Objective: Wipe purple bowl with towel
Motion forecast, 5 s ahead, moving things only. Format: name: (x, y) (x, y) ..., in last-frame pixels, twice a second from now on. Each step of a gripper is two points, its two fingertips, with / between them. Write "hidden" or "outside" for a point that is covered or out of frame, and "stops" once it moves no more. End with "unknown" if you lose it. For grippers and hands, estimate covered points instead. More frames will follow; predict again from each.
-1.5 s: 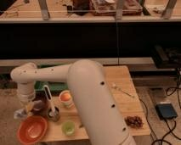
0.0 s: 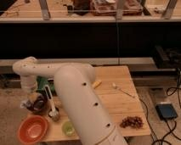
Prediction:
grey-white towel: (31, 104) (27, 106) (30, 108) (35, 106) (34, 104) (30, 103) (27, 104) (31, 108) (33, 106) (33, 104) (27, 102)
robot's right gripper: (30, 101)/(29, 100) (25, 105)/(24, 104) (28, 109)/(27, 108) (36, 106)/(36, 105) (36, 100)/(35, 99) (30, 100)/(29, 100) (26, 104)/(25, 103) (30, 107)/(29, 106) (34, 105)/(33, 104) (33, 100)/(32, 99) (26, 100)/(25, 100)

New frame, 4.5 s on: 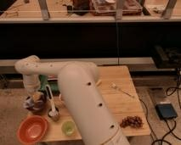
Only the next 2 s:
grey-white towel: (33, 104) (27, 102) (28, 105) (30, 108) (31, 109)
robot's right gripper: (33, 100)/(32, 99) (26, 100)/(25, 100) (23, 107)/(22, 107) (27, 109)/(26, 109) (32, 108)/(31, 107)

